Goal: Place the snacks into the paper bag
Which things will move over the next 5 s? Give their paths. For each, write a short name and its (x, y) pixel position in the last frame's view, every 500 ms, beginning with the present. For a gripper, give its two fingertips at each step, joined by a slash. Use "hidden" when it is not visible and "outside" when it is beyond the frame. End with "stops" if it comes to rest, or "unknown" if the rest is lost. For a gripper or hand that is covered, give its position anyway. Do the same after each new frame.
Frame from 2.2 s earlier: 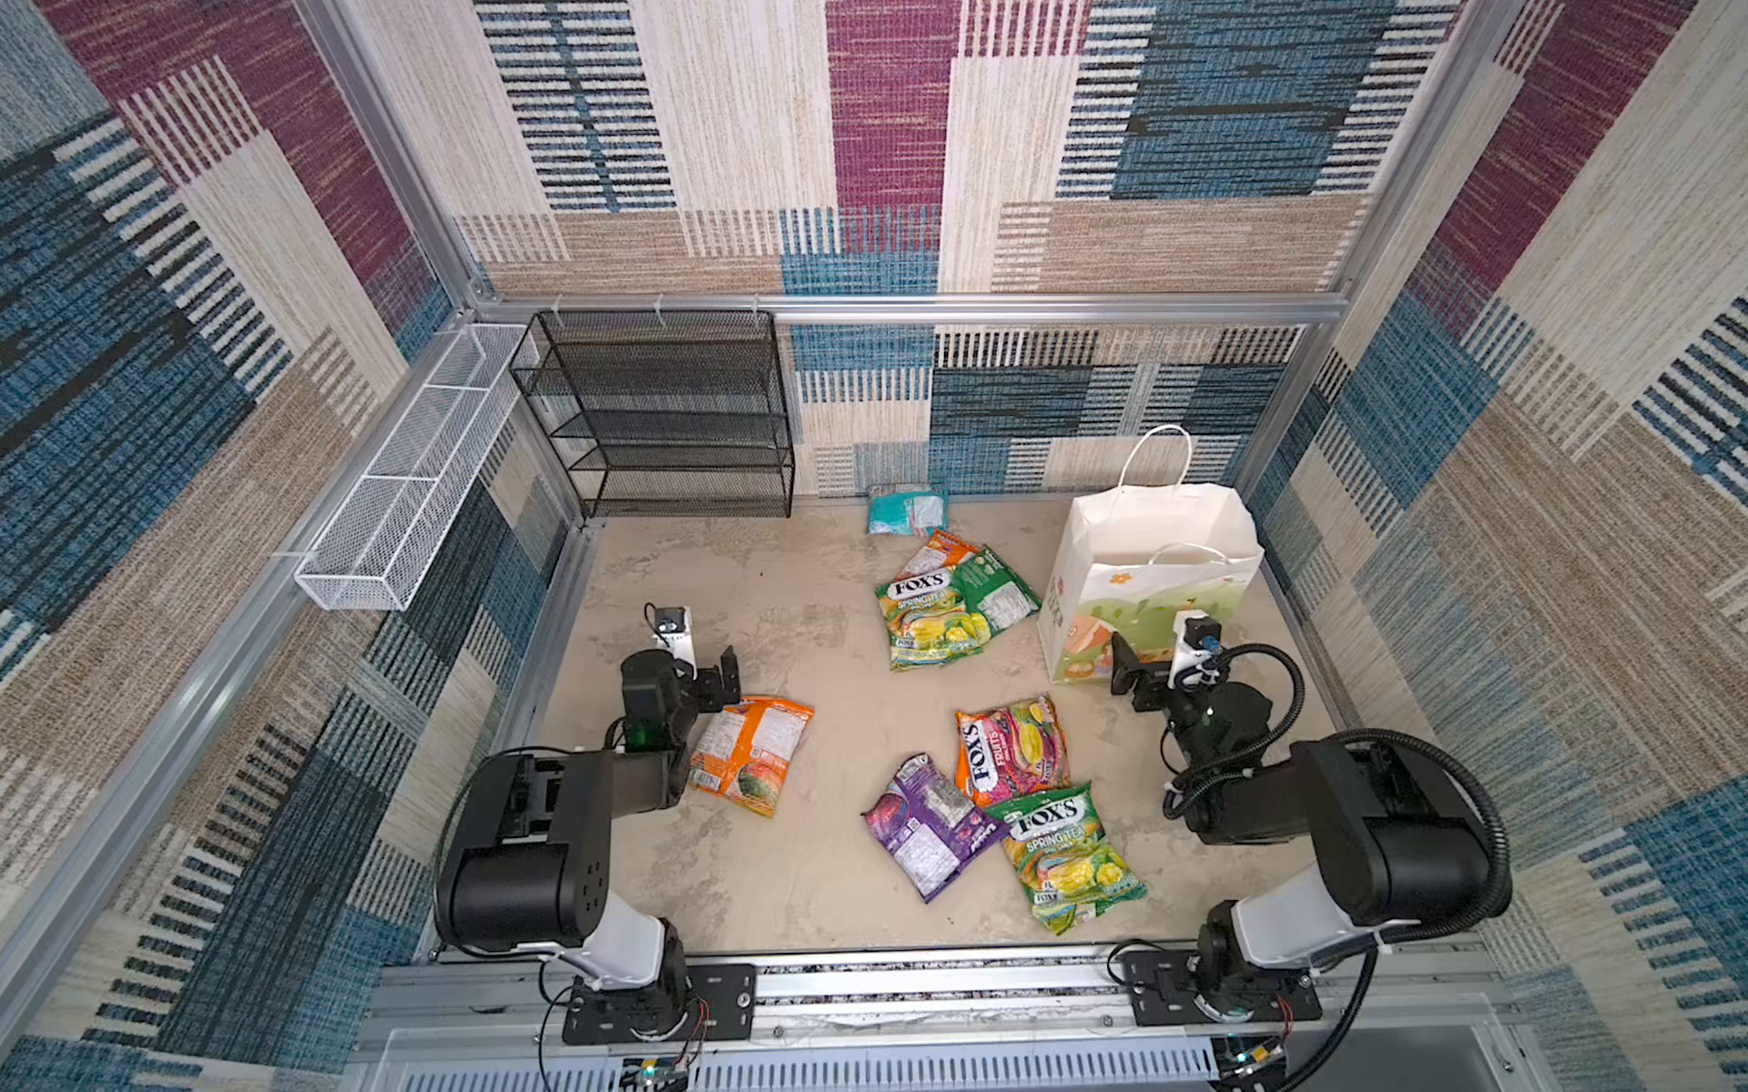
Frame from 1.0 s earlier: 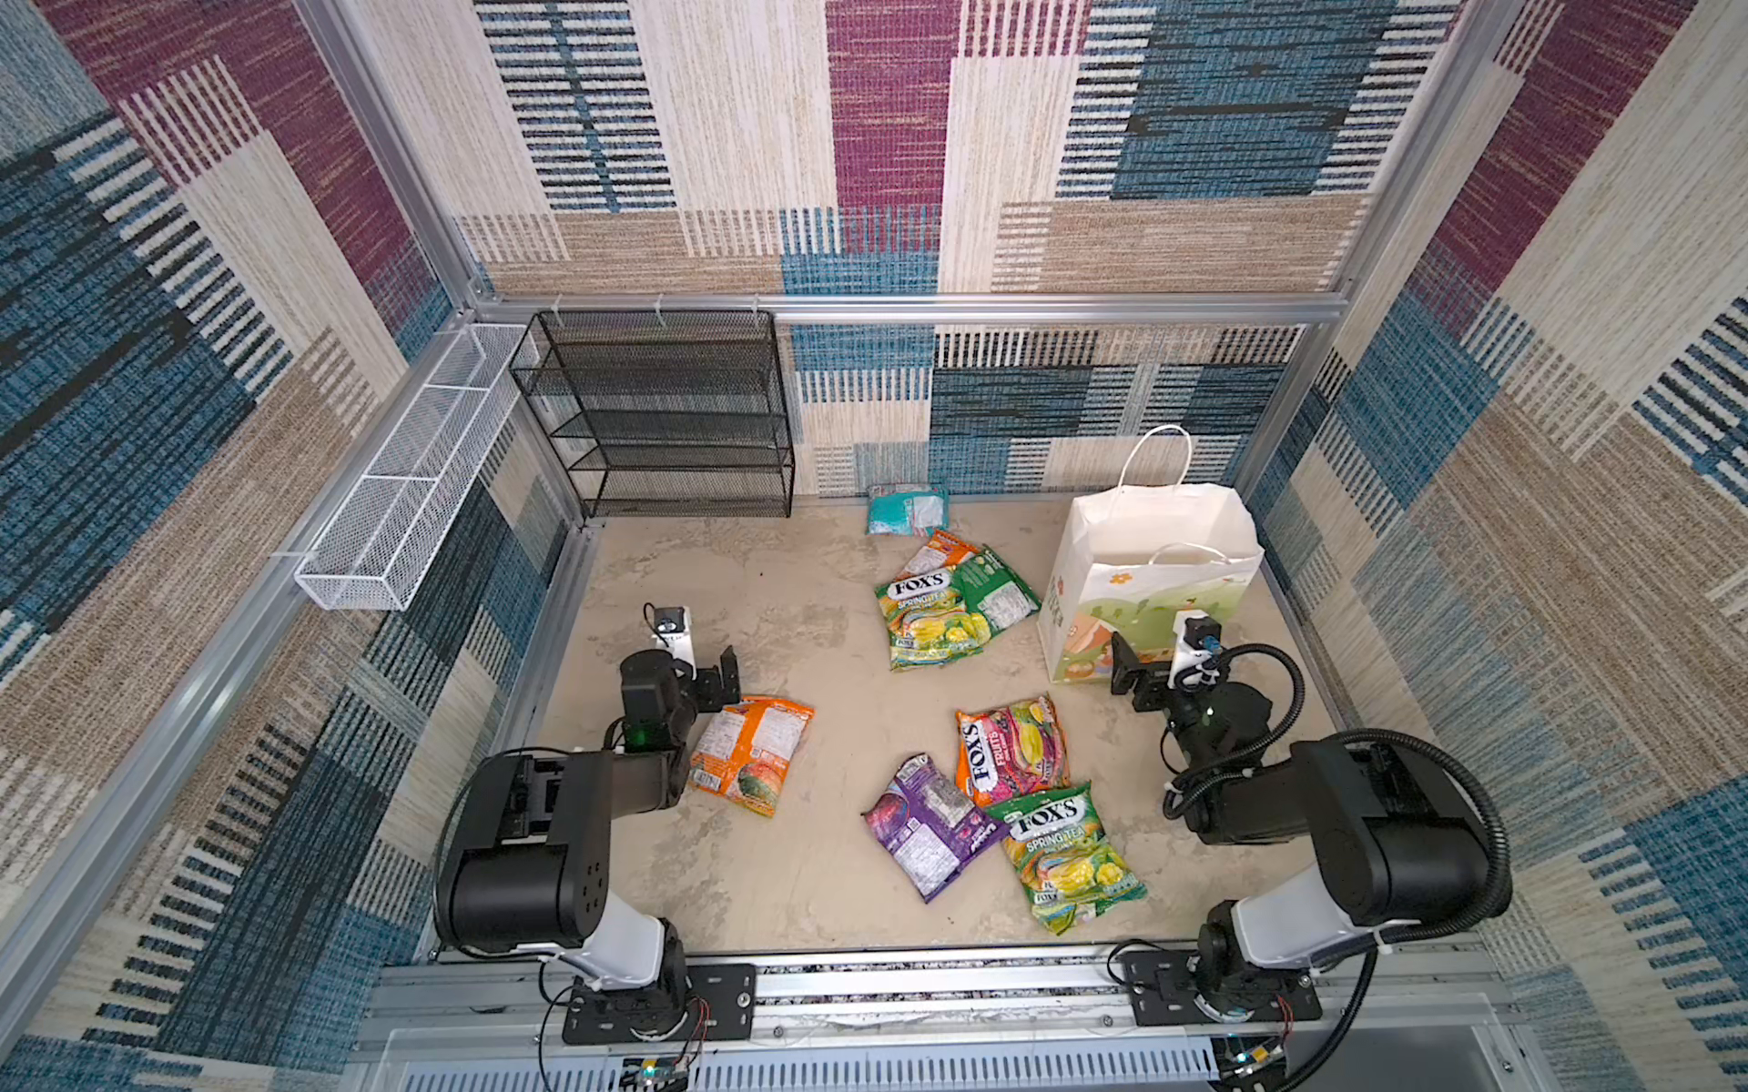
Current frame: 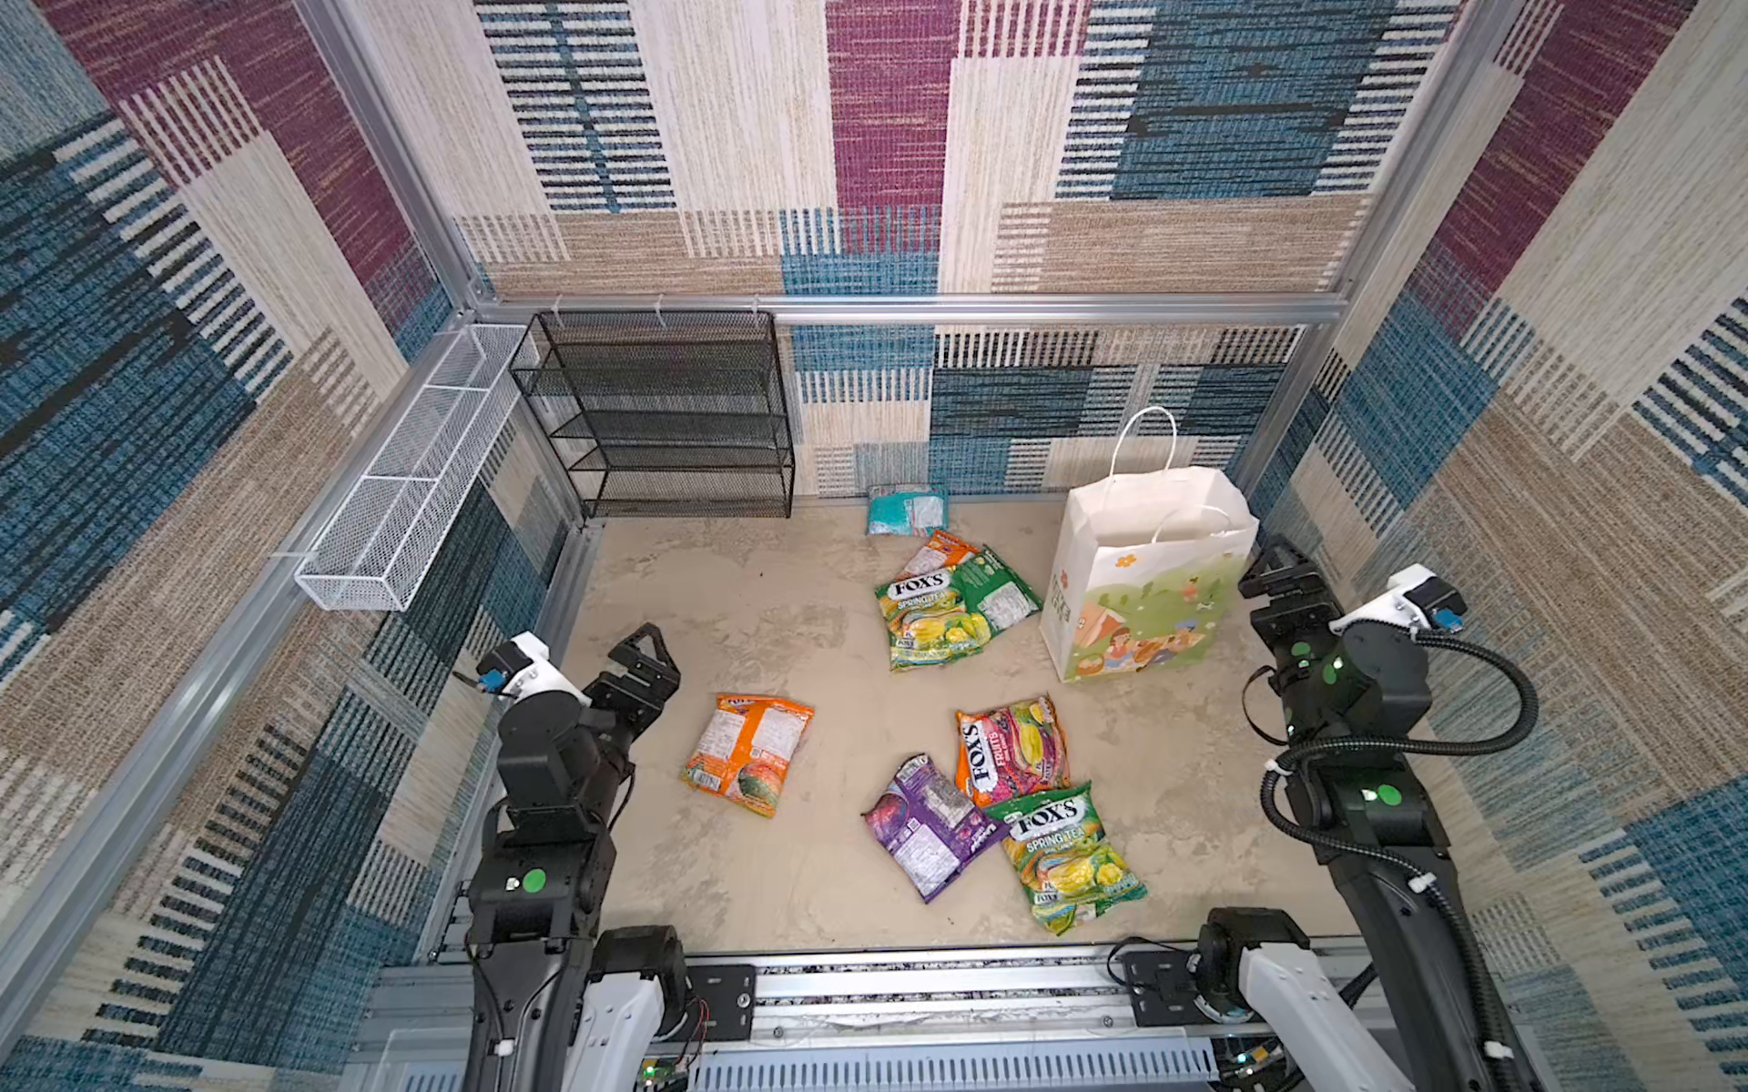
white printed paper bag: (1150, 571) (1150, 571) (1145, 567) (1146, 573) (1157, 604) (1138, 607) (1108, 573) (1125, 587) (1142, 601) (1133, 597) (1125, 592)
robot's left gripper: (605, 679)/(654, 627) (662, 684)/(724, 648) (668, 709)/(734, 681) (667, 718)/(733, 691) (665, 721)/(729, 693) (666, 717)/(729, 686) (666, 718)/(726, 684) (704, 687)/(757, 662) (708, 686)/(760, 661) (704, 699)/(758, 674) (699, 701)/(755, 677)
robot's right gripper: (1272, 538)/(1308, 595) (1250, 467)/(1274, 545) (1215, 496)/(1235, 559) (1201, 547)/(1214, 588) (1237, 534)/(1241, 546) (1199, 477)/(1199, 478) (1173, 502)/(1183, 514) (1226, 446)/(1285, 489) (1293, 423)/(1355, 480) (1163, 538)/(1217, 597) (1228, 519)/(1289, 587)

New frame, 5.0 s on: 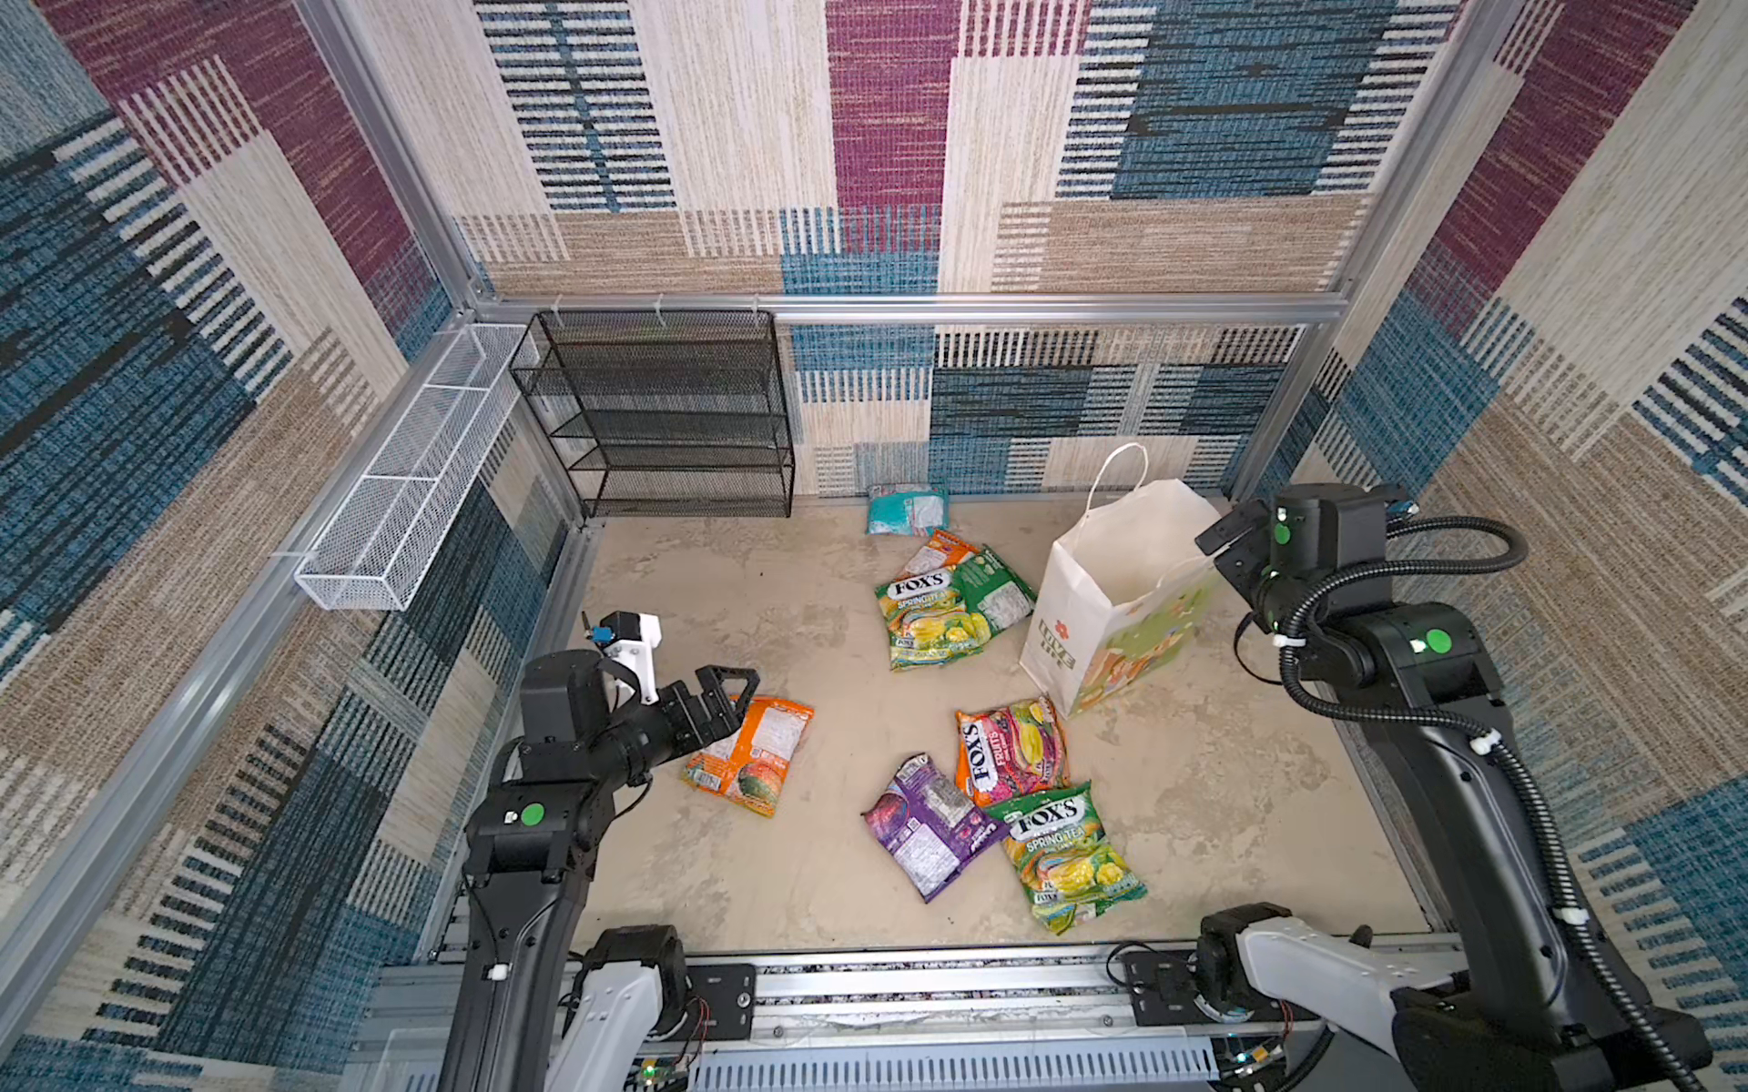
white printed paper bag: (1125, 592) (1125, 592) (1125, 592) (1106, 584) (1109, 576) (1095, 573) (1098, 579) stops
orange snack packet: (748, 751) (748, 751) (748, 751) (748, 751) (748, 751) (748, 751) (757, 743) (802, 662) (848, 581) (932, 555) (1024, 542)
robot's left gripper: (699, 701)/(755, 677) (698, 702)/(755, 678) (698, 702)/(755, 678) (717, 748)/(766, 711) (716, 834)/(754, 775) (717, 806)/(743, 755) (723, 782)/(732, 763) (727, 705)/(728, 703) (824, 588)/(827, 588) (999, 495)/(1002, 495) (1107, 497)/(1110, 497)
robot's right gripper: (1228, 519)/(1289, 587) (1158, 566)/(1216, 627) (1146, 581)/(1175, 618) (1158, 577)/(1159, 578) (1161, 566)/(1162, 567) (1148, 568)/(1150, 569) (1149, 573)/(1150, 574) (1153, 571)/(1154, 571) (1144, 570)/(1145, 570) (1142, 583)/(1144, 584) (1156, 588)/(1157, 588)

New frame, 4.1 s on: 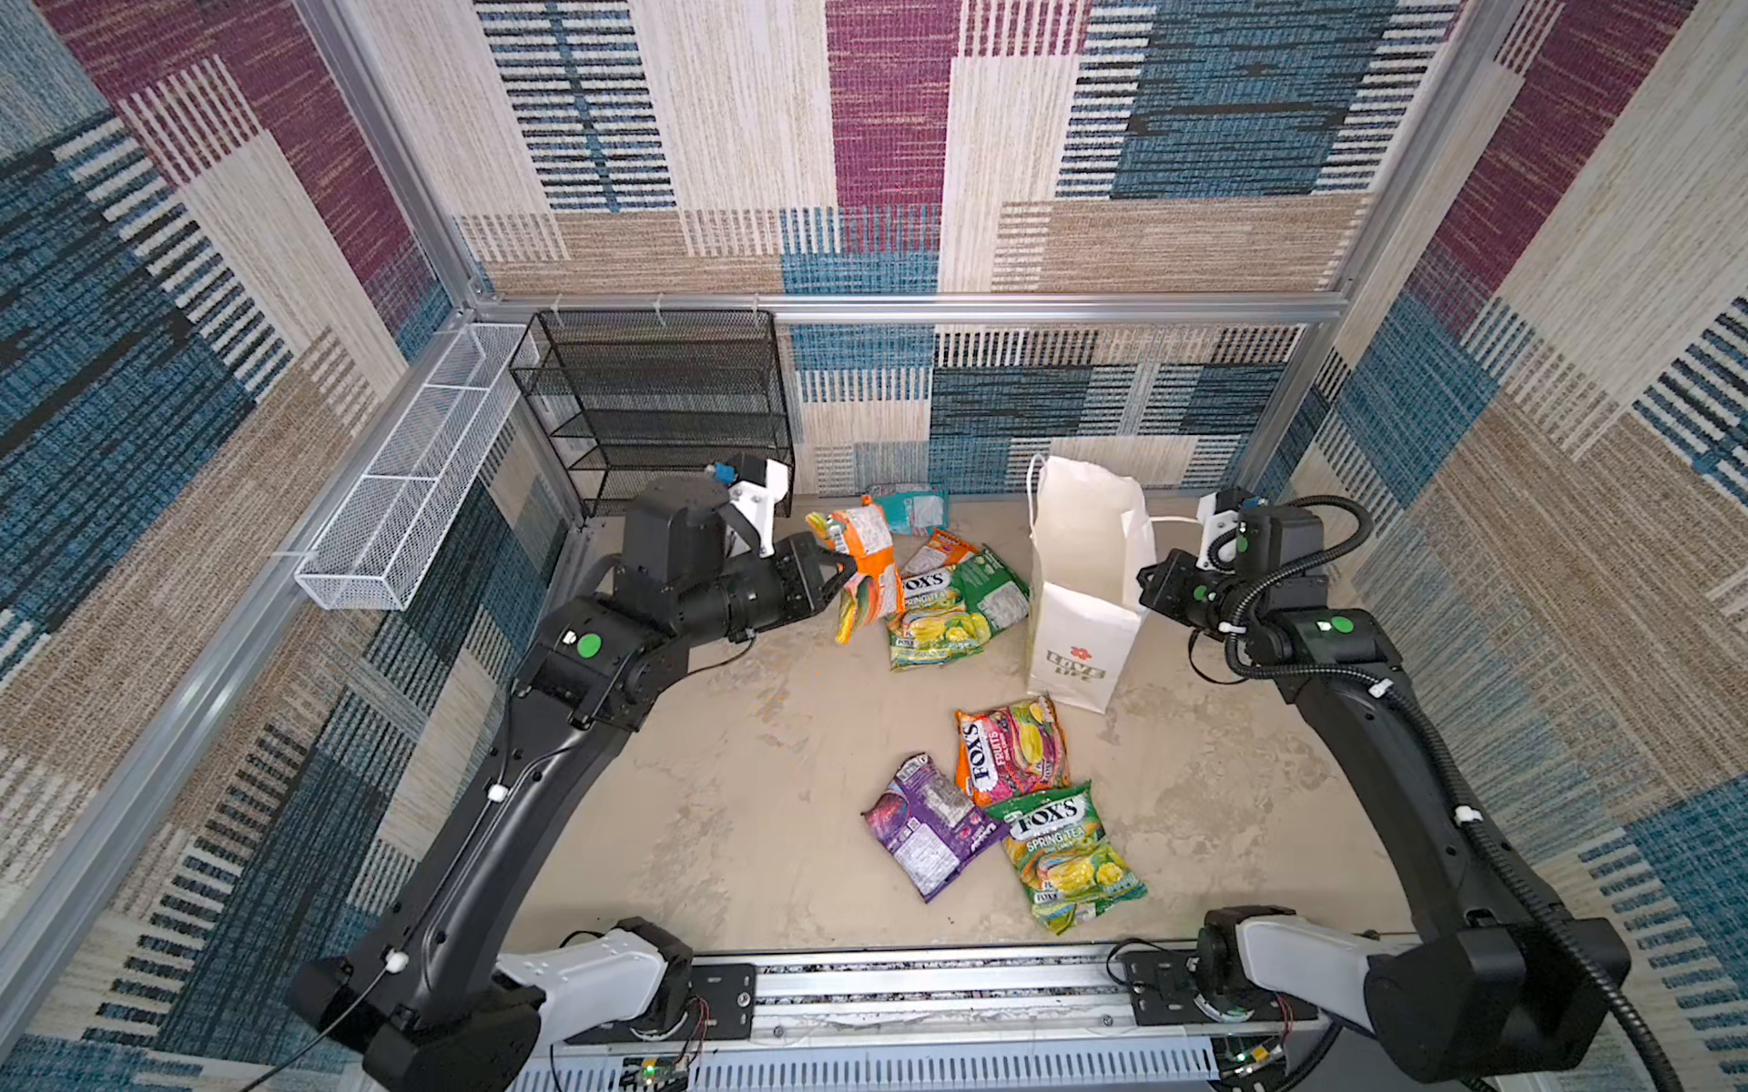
orange snack packet: (858, 565) (950, 552) (1043, 540) (1117, 530) hidden hidden hidden hidden hidden hidden hidden
robot's left gripper: (853, 566)/(855, 565) (1032, 479)/(1035, 479) (1116, 510)/(1119, 510) (1122, 552)/(1124, 553) (1118, 534)/(1151, 543) (1095, 510)/(1171, 529) (968, 578)/(1042, 611) (814, 719)/(890, 740) (875, 821)/(938, 822) (867, 803)/(925, 799) (879, 801)/(924, 801)
robot's right gripper: (1140, 575)/(1142, 575) (1146, 585)/(1147, 585) (1155, 589)/(1156, 590) (1153, 591)/(1154, 591) (1154, 592)/(1155, 593) (1162, 594)/(1163, 595) (1169, 594)/(1171, 595) (1170, 593)/(1171, 594) (1164, 596)/(1166, 597) stops

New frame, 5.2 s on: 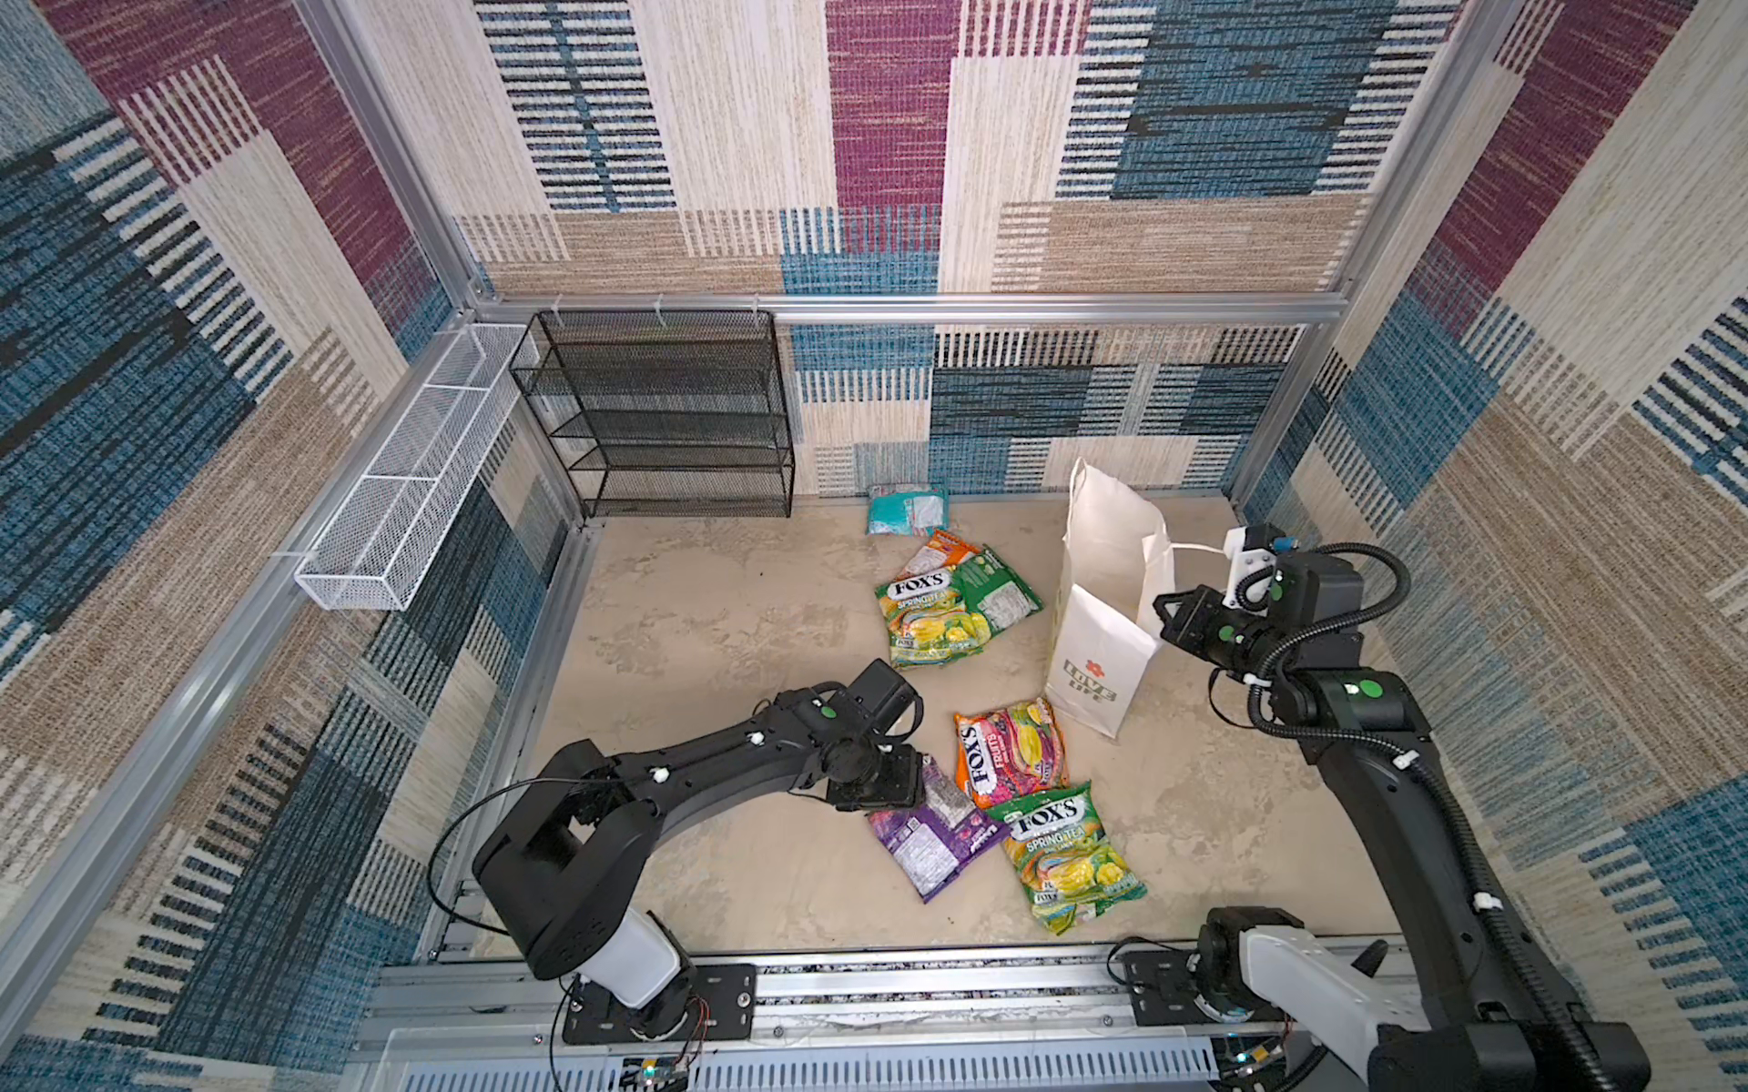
white printed paper bag: (1112, 598) (1109, 598) (1107, 598) (1103, 598) (1099, 602) (1097, 605) (1096, 610) (1095, 617) (1095, 625) (1101, 625) (1052, 584)
purple snack packet: (931, 827) (934, 827) (936, 827) (940, 784) (919, 704) (985, 604) (1081, 549) hidden hidden hidden hidden
robot's left gripper: (882, 801)/(924, 800) (889, 804)/(925, 804) (910, 802)/(914, 802) (913, 758)/(915, 757) (877, 687)/(879, 687) (960, 556)/(962, 556) (1080, 498)/(1083, 498) (1085, 536)/(1088, 537) (1094, 532)/(1137, 544) (1069, 534)/(1148, 556) (915, 640)/(988, 651)
robot's right gripper: (1155, 602)/(1156, 602) (1152, 602)/(1153, 603) (1151, 601)/(1152, 602) (1152, 600)/(1153, 601) (1153, 596)/(1154, 596) (1149, 597)/(1150, 597) (1145, 596)/(1146, 596) (1145, 596)/(1146, 596) (1145, 597)/(1145, 598) (1141, 586)/(1141, 587) (1114, 557)/(1114, 558)

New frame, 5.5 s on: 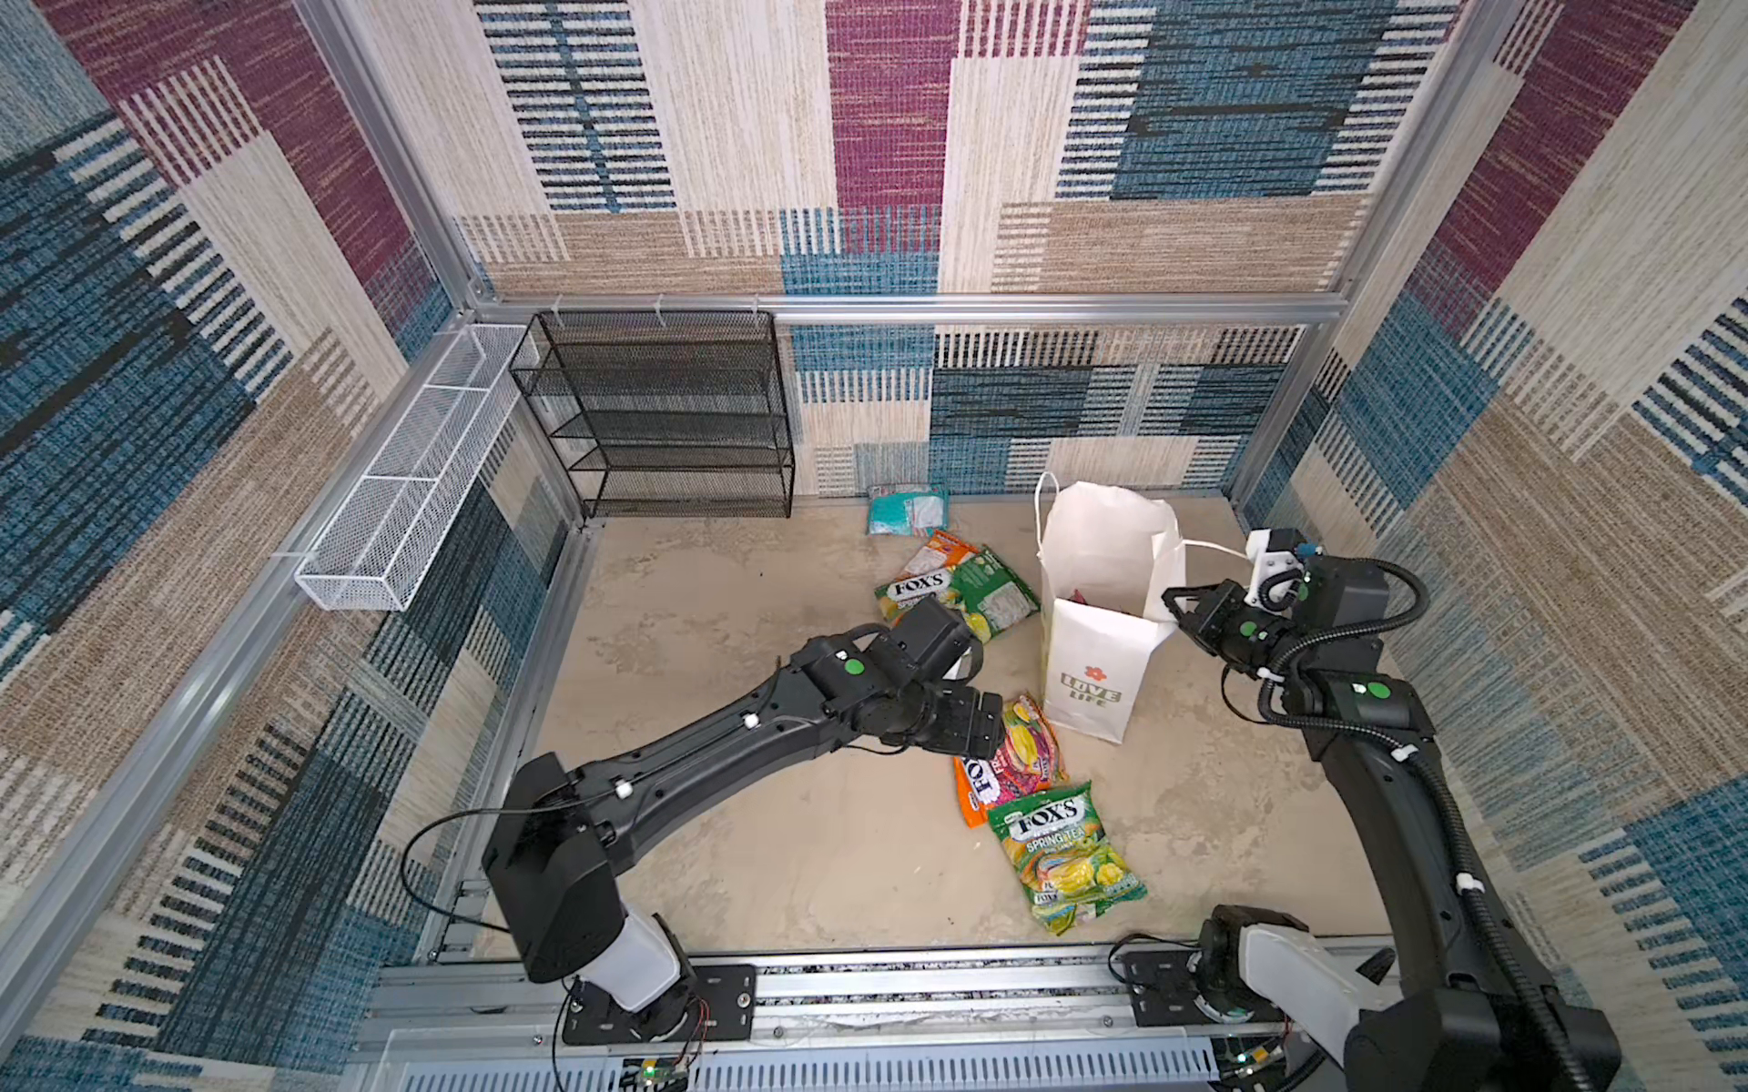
pink and orange Fox's candy packet: (1005, 759) (1005, 759) (1005, 759) (1014, 755) (1012, 735) (997, 662) (1063, 549) (1131, 519) (1165, 530) hidden (1150, 609)
robot's left gripper: (935, 728)/(1003, 737) (951, 774)/(1007, 773) (955, 775)/(1008, 770) (978, 769)/(995, 767) (994, 742)/(996, 742) (974, 678)/(976, 678) (1047, 570)/(1050, 570) (1114, 541)/(1117, 542) (1123, 562)/(1126, 563) (1129, 548)/(1139, 554) (1116, 525)/(1167, 550)
robot's right gripper: (1165, 593)/(1166, 594) (1179, 627)/(1180, 628) (1180, 629)/(1180, 630) (1178, 630)/(1179, 630) (1177, 630)/(1178, 631) (1176, 628)/(1177, 629) (1178, 618)/(1178, 619) stops

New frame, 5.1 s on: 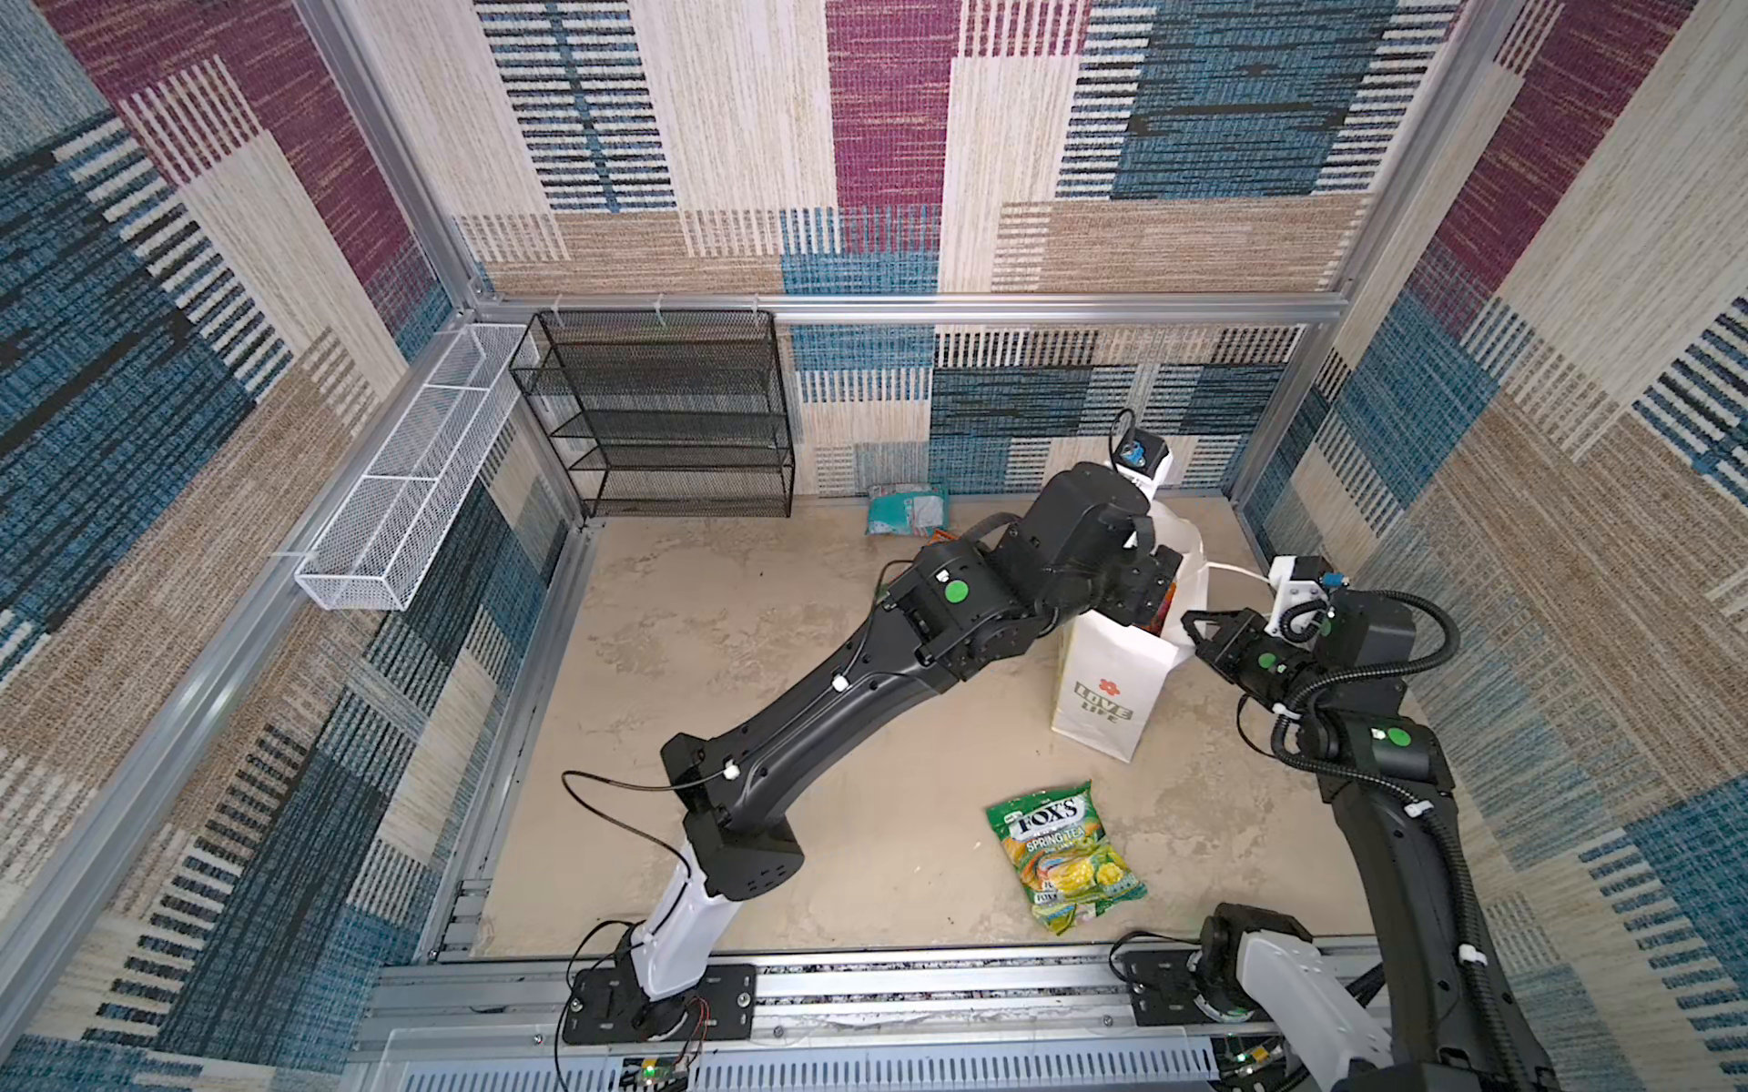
white printed paper bag: (1125, 625) (1126, 624) (1127, 623) (1128, 622) (1128, 622) (1128, 622) (1128, 622) (1126, 624) (1117, 635) (1109, 658) (1109, 666)
green Fox's candy packet: (1065, 854) (1065, 854) (1065, 854) (1065, 854) (1071, 854) (1079, 849) (1058, 800) (1044, 677) (1049, 531) (1093, 525) (1123, 560)
robot's left gripper: (1103, 525)/(1172, 559) (1021, 671)/(1094, 708) (988, 803)/(1052, 820) (1009, 846)/(1069, 855) (1019, 852)/(1056, 857) (1042, 843)/(1043, 843) (1046, 799)/(1048, 799) (1000, 696)/(1003, 696) (1018, 554)/(1021, 555) (1076, 539)/(1079, 540) (1095, 569)/(1097, 570)

